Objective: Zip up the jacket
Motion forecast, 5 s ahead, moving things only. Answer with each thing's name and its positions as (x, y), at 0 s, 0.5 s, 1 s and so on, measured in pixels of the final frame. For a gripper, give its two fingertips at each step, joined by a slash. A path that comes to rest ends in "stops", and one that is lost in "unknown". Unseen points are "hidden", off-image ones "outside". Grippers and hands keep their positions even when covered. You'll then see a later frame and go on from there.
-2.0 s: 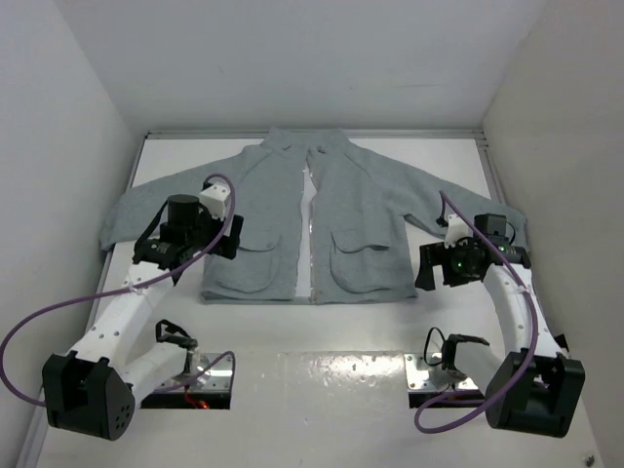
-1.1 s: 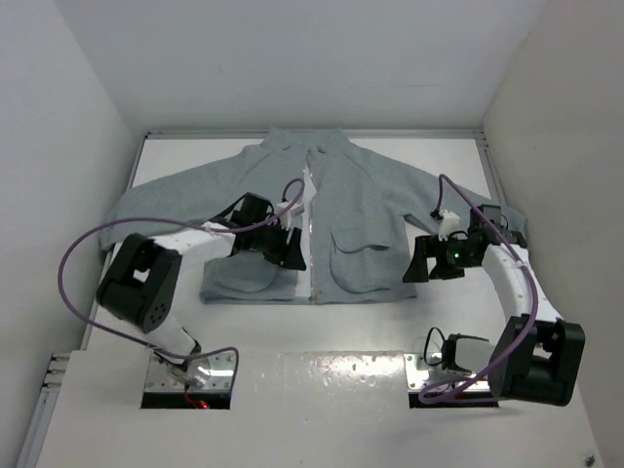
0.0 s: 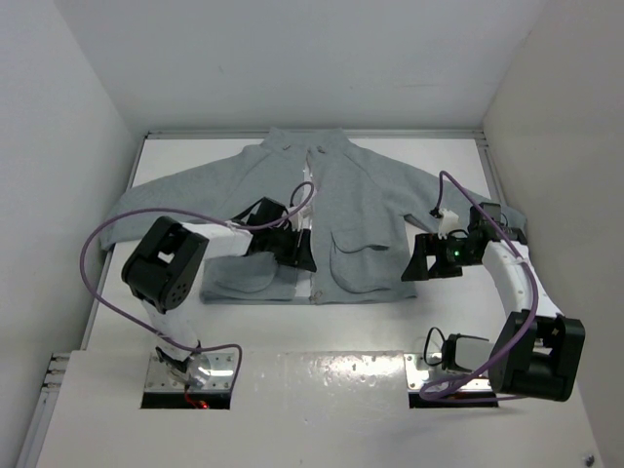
robot's left gripper: (307, 268)/(316, 270) (314, 265)/(324, 266) (326, 267)/(333, 267) (335, 270)/(336, 270) (345, 263)/(345, 263) (353, 254)/(353, 254) (357, 249)/(357, 249) (357, 249)/(357, 249) (356, 249)/(356, 249) (355, 252)/(355, 252) (338, 236)/(343, 243)
robot's right gripper: (403, 278)/(426, 276) (402, 278)/(425, 276) (402, 278)/(425, 277) (400, 277)/(421, 276) (366, 287)/(383, 276) (352, 281)/(366, 270) (345, 267)/(353, 263) (342, 263)/(348, 261) (344, 263)/(348, 261) (348, 265)/(349, 264) (356, 265)/(357, 264)

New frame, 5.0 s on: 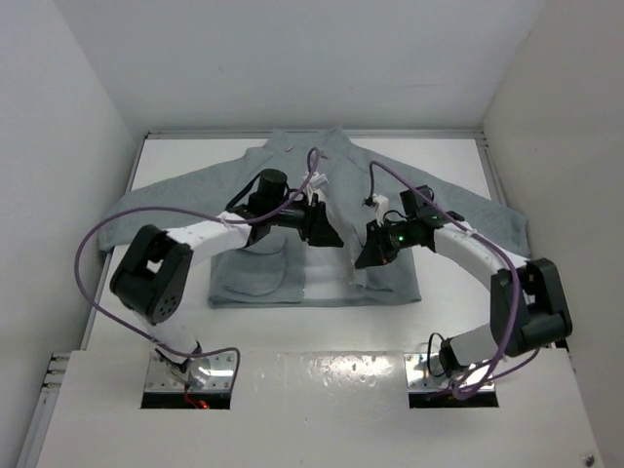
robot's left gripper: (338, 236)/(343, 243) (284, 255)/(295, 265) (283, 264)/(292, 273) (320, 259)/(325, 264) (330, 259)/(333, 264) (338, 272)/(339, 275) (315, 285)/(317, 294) (298, 267)/(305, 273) (334, 255)/(338, 263) (345, 259)/(348, 268) (349, 259)/(349, 259)
robot's right gripper: (356, 265)/(357, 264) (350, 242)/(351, 240) (342, 252)/(342, 250) (341, 257)/(341, 256) (339, 262)/(339, 261) (339, 260)/(340, 258) (345, 247)/(346, 246) (350, 258)/(351, 256) (346, 262)/(347, 261) (344, 265)/(345, 264) (343, 268)/(344, 264)

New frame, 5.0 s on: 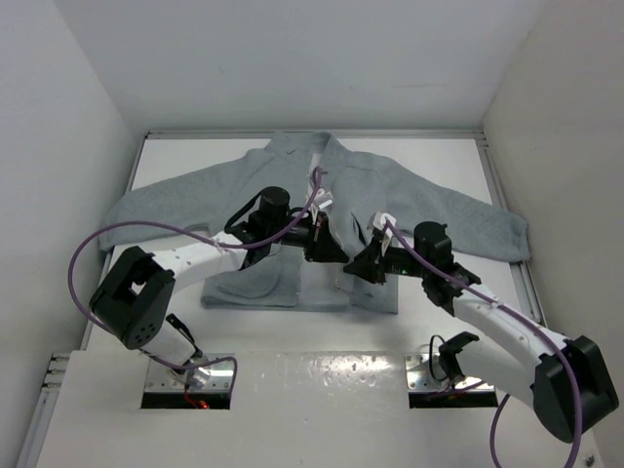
robot's left gripper: (349, 259)/(349, 259) (350, 258)/(350, 258) (351, 259)/(351, 259) (351, 260)/(351, 260) (339, 249)/(344, 256) (285, 270)/(290, 273) (275, 294)/(288, 300) (279, 297)/(282, 299) (283, 271)/(283, 271) (246, 223)/(246, 223) (214, 243)/(216, 244)
robot's right gripper: (343, 268)/(344, 264) (339, 278)/(342, 269) (339, 280)/(341, 274) (340, 282)/(341, 278) (343, 278)/(344, 277) (351, 271)/(351, 269) (353, 270)/(354, 269) (353, 270)/(354, 269) (354, 270)/(354, 269) (354, 271)/(355, 270) (377, 272)/(378, 271)

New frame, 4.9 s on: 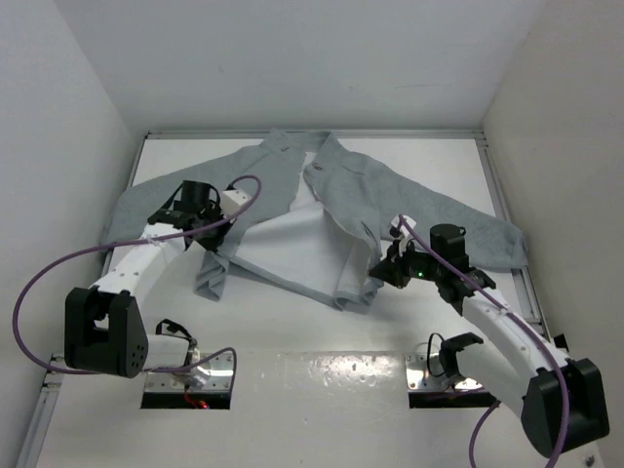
robot's left gripper: (220, 241)/(220, 242) (204, 233)/(215, 243) (220, 240)/(234, 254) (231, 251)/(248, 268) (237, 264)/(237, 264) (245, 263)/(255, 279) (240, 259)/(246, 267) (244, 272)/(244, 272) (212, 232)/(212, 232) (213, 265)/(213, 265) (210, 247)/(216, 255)

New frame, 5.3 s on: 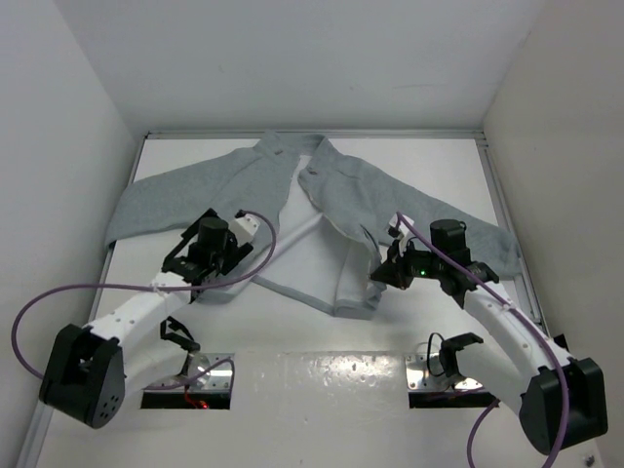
grey zip-up jacket: (304, 221) (304, 221) (304, 221) (304, 221) (304, 221) (305, 221) (305, 221) (305, 221) (307, 221) (308, 223) (308, 238)
robot's left gripper: (199, 228)/(224, 251) (211, 233)/(233, 257) (214, 269)/(233, 290) (215, 264)/(237, 286) (217, 276)/(235, 295) (226, 281)/(233, 289) (230, 275)/(240, 288) (231, 279)/(239, 288) (246, 267)/(246, 268) (282, 247)/(283, 248) (302, 249)/(302, 250)
robot's right gripper: (372, 275)/(373, 273) (372, 274)/(373, 273) (372, 274)/(373, 273) (371, 275)/(372, 274) (371, 275)/(372, 274) (371, 276)/(372, 275) (371, 276)/(372, 275) (372, 278)/(373, 277) (368, 278)/(369, 277) (345, 261)/(346, 260) (333, 269)/(333, 267)

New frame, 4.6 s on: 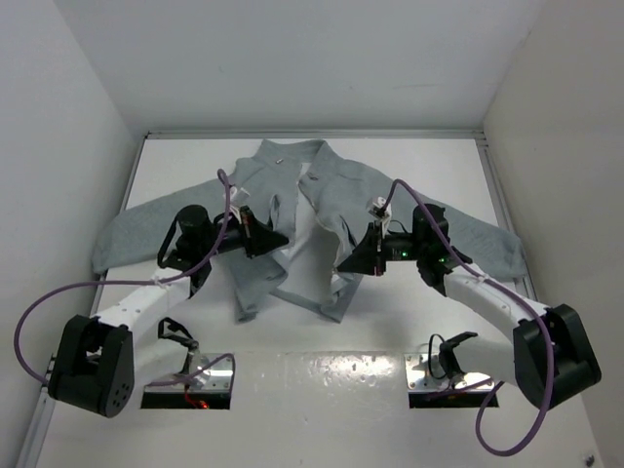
grey zip-up jacket: (307, 227) (308, 242) (309, 247) (309, 248) (309, 248) (310, 249) stops
robot's left gripper: (288, 239)/(288, 239) (303, 251)/(304, 251) (309, 257)/(309, 258) (311, 259)/(312, 260) (311, 258)/(311, 258) (309, 248)/(310, 249) (312, 255)/(312, 255) stops
robot's right gripper: (338, 266)/(338, 264) (332, 267)/(332, 266) (328, 268)/(328, 266) (326, 270)/(326, 269) (326, 270)/(326, 269) (325, 276)/(324, 275) (326, 265)/(326, 264) stops

